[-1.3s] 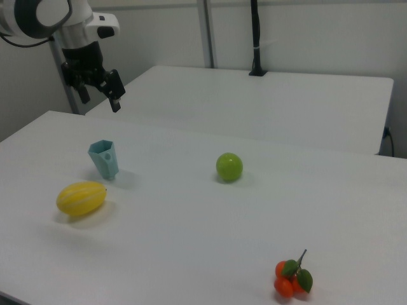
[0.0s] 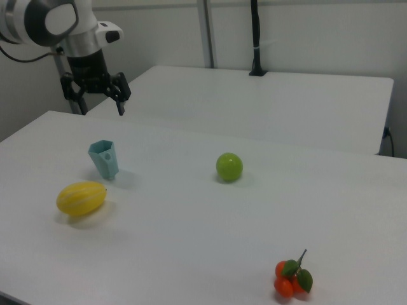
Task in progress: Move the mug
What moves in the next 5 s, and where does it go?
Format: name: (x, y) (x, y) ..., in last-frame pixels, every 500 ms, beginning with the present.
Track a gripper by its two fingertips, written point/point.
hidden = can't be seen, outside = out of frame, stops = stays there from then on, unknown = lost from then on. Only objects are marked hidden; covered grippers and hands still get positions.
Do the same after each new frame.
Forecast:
light blue hexagonal mug: (104, 159) (104, 159) (104, 159) (104, 159) (104, 159) (105, 159) (105, 155) (104, 147) (103, 139) (106, 138) (116, 146)
gripper: (124, 115)/(90, 115) (125, 119)/(92, 125) (123, 134)/(93, 140) (128, 153)/(101, 161) (127, 163)/(107, 170) (124, 166)/(111, 171) (119, 167)/(112, 170) (119, 167)/(112, 170) (119, 157)/(111, 160) (112, 134)/(104, 136) (113, 125)/(104, 126)

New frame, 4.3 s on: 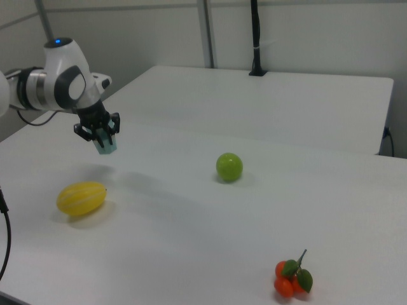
light blue hexagonal mug: (102, 135) (112, 143) (121, 151) (130, 163) (139, 185) (149, 206) (152, 215) stops
gripper: (116, 146)/(108, 149) (109, 125)/(100, 127) (120, 137)/(110, 137) (135, 189)/(126, 188) (150, 226)/(142, 224) (153, 232)/(145, 229) (153, 232)/(144, 229) (160, 234)/(136, 226) (162, 223)/(135, 215) (120, 142)/(91, 139) (102, 116)/(75, 108)

